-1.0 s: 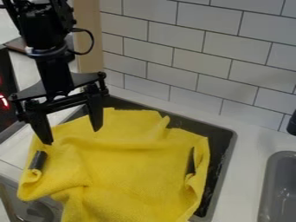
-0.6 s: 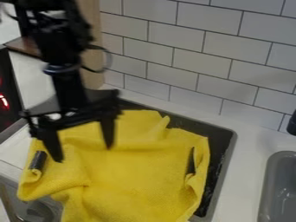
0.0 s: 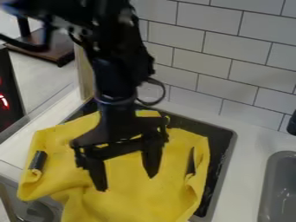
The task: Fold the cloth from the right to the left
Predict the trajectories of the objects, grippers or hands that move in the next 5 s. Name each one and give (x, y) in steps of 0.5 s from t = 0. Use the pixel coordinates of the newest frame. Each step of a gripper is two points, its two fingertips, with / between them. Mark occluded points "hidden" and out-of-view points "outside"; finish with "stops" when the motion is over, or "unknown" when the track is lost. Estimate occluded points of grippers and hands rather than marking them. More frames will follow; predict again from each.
yellow cloth: (120, 167) (120, 167) (120, 167) (121, 166) (122, 165) (122, 165) (121, 163) (105, 159) (92, 157) (84, 159) (83, 159)
black robot gripper: (103, 191)/(152, 178) (132, 178)/(176, 169) (156, 180)/(200, 176) (174, 179)/(211, 177) (185, 176)/(202, 175) (187, 167)/(201, 166) (185, 142)/(201, 141) (126, 133)/(141, 130) (83, 135)/(96, 132) (64, 152)/(79, 149) (55, 154)/(82, 150)

